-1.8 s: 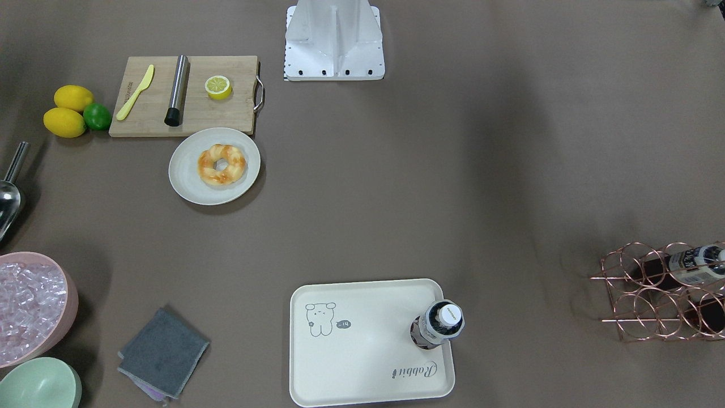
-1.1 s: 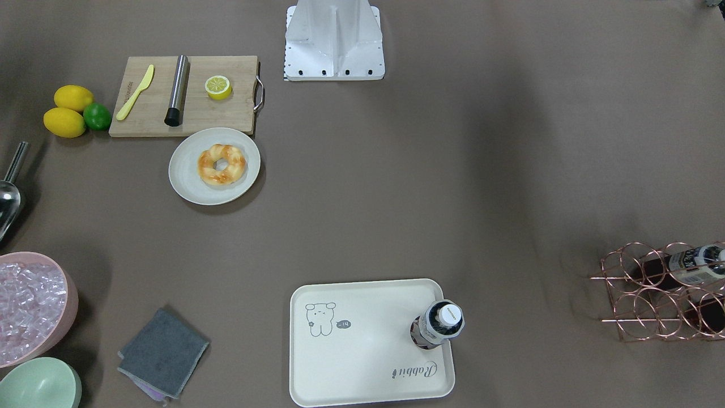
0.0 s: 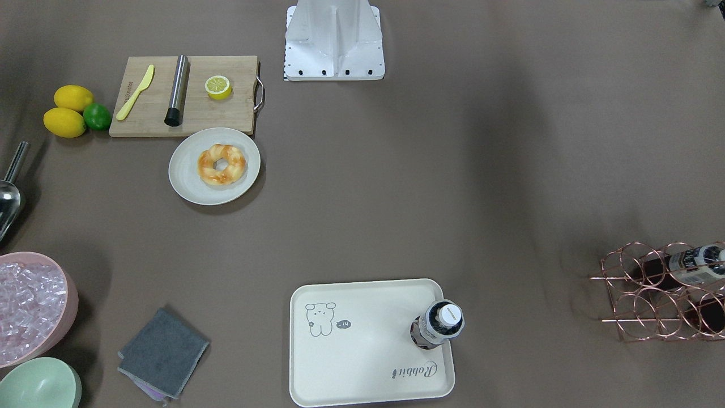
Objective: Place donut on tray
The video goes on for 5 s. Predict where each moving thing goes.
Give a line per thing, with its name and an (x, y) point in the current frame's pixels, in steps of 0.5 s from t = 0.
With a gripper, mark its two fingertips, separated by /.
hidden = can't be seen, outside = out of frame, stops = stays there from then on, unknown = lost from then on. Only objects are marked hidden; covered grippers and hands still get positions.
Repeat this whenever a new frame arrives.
round white plate: (214, 167) (214, 167) (214, 167) (214, 167) (214, 167) (214, 167) (214, 167) (215, 167) (216, 167) (221, 170) (238, 193)
golden donut: (222, 164) (222, 164) (222, 164) (222, 164) (222, 164) (222, 164) (222, 164) (222, 165) (223, 165) (228, 170) (246, 193)
black robot gripper: outside outside outside outside (29, 187)/(25, 191) (96, 179)/(91, 186) (163, 170)/(158, 181) (194, 168)/(189, 179) (190, 172)/(186, 180) (188, 173)/(185, 180) (202, 186)/(198, 193)

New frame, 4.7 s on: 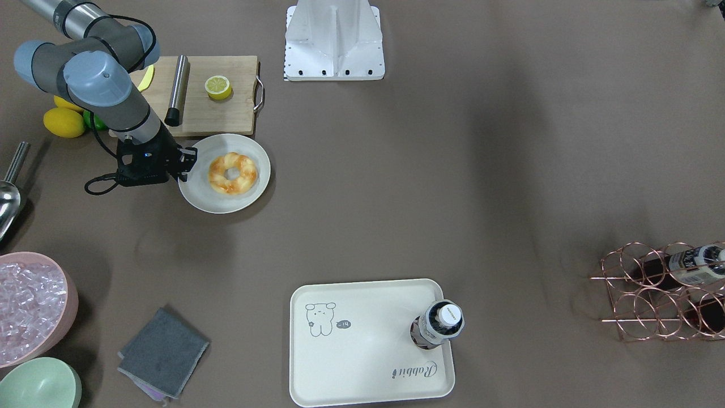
round white plate: (224, 173) (250, 209) (276, 245) (302, 273) (328, 299) (351, 323) (355, 334) (358, 342) stops
golden donut: (232, 173) (258, 211) (285, 248) (310, 276) (336, 302) (358, 327) (361, 338) (364, 347) stops
black robot gripper: (188, 172)/(185, 179) (213, 198)/(209, 205) (238, 225)/(234, 230) (266, 246)/(261, 253) (294, 267)/(288, 274) (319, 287)/(313, 293) (328, 294)/(321, 301) (334, 299)/(327, 307) (335, 296)/(327, 304) (296, 286)/(288, 295) (184, 266)/(177, 274)

